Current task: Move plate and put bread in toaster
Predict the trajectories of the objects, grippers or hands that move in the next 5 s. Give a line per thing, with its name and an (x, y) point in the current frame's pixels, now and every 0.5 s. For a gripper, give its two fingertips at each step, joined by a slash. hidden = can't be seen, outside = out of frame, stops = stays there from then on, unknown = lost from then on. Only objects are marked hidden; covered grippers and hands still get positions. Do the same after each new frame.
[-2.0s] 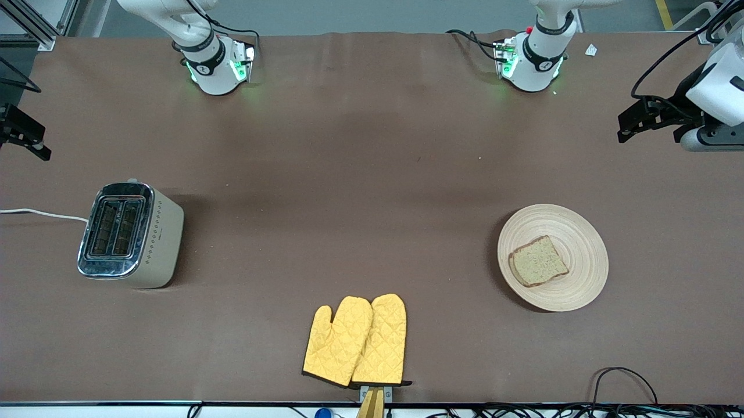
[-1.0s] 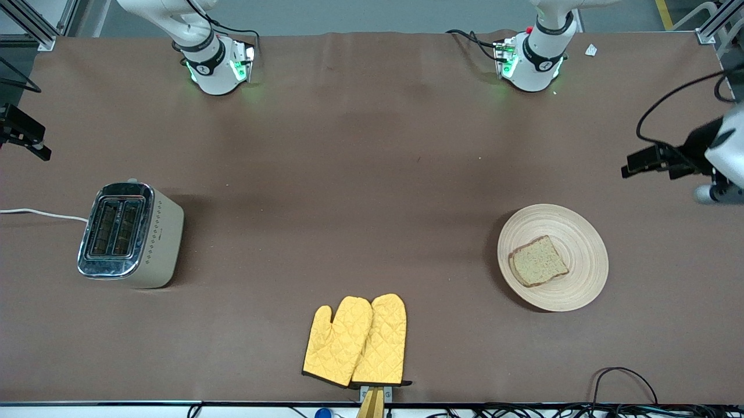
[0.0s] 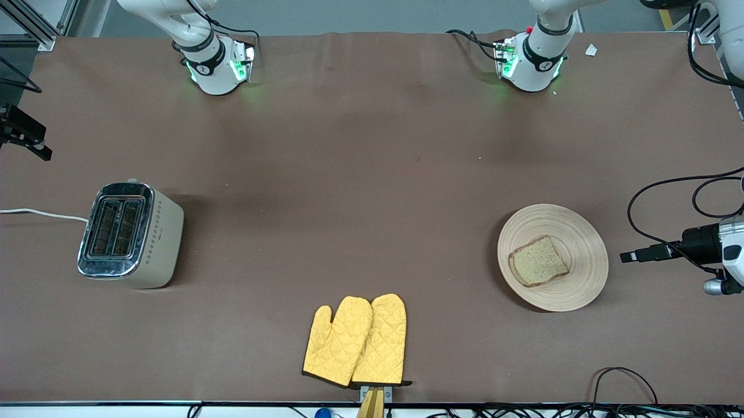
round wooden plate: (552, 257) (552, 257) (552, 257) (552, 257) (552, 257) (549, 258) (523, 254) (488, 248) (427, 231) (372, 233) (351, 233)
slice of bread: (538, 261) (538, 261) (538, 261) (538, 261) (538, 261) (534, 262) (506, 256) (470, 249) (410, 232) (356, 235) (335, 236)
robot's left gripper: (622, 259)/(641, 255) (615, 262)/(628, 263) (601, 261)/(609, 263) (599, 262)/(603, 264) (598, 263)/(600, 264) (599, 263)/(600, 264) (575, 266)/(576, 268) (540, 264)/(540, 265) (474, 252)/(475, 253) (413, 248)/(414, 249) (394, 245)/(395, 246)
robot's right gripper: outside/(48, 157) outside/(54, 157) (2, 168)/(56, 158) (26, 171)/(75, 162) (93, 192)/(133, 186) (175, 210)/(204, 208) (202, 203)/(227, 203) (213, 214)/(238, 215) (223, 221)/(250, 220) (241, 222)/(268, 220) (267, 229)/(295, 227)

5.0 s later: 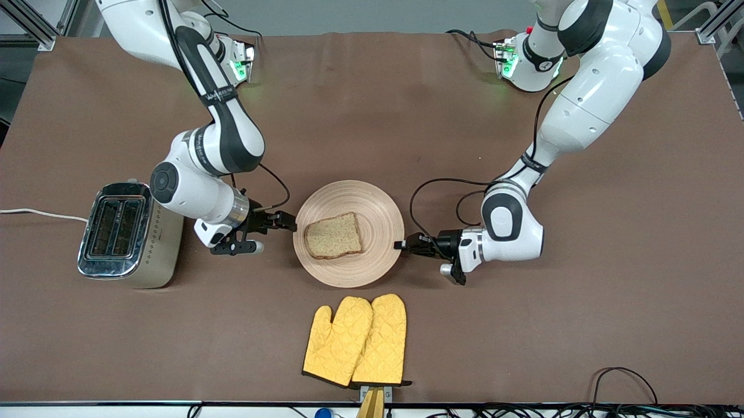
slice of bread: (334, 236) (332, 236) (331, 237) (331, 237) (331, 237) (330, 238) (308, 240) (232, 241) (172, 234) (112, 227) (93, 223)
robot's left gripper: (393, 245)/(395, 246) (388, 243)/(389, 244) (388, 244)/(390, 246) (402, 254)/(412, 261) (449, 282)/(458, 284) (478, 284)/(493, 279) (510, 254)/(538, 247) (570, 207)/(611, 200) (610, 166)/(658, 160) (628, 140)/(679, 135) (630, 142)/(680, 136)
robot's right gripper: (266, 231)/(294, 228) (272, 237)/(298, 235) (286, 239)/(311, 236) (292, 239)/(309, 237) (297, 239)/(311, 238) (304, 239)/(305, 239) (293, 239)/(293, 239) (196, 238)/(197, 238) (118, 227)/(119, 227) (73, 220)/(74, 220) (49, 216)/(50, 216)

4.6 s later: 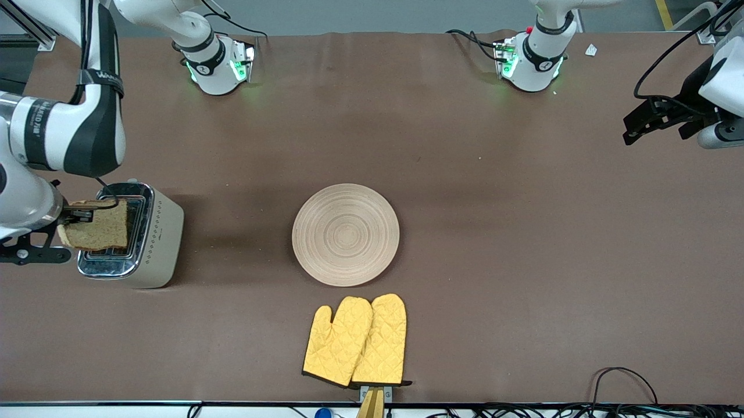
slice of bread: (95, 225) (92, 222) (96, 225) (104, 231) (113, 234) (122, 232) stops
robot's right gripper: (64, 219)/(65, 219) (50, 215)/(51, 215) (71, 221)/(72, 221) (73, 231)/(74, 231) (72, 234)/(89, 235) (40, 237)/(95, 240) (40, 210)/(93, 215) outside/(23, 143) outside/(36, 139) outside/(25, 130) outside/(41, 133)

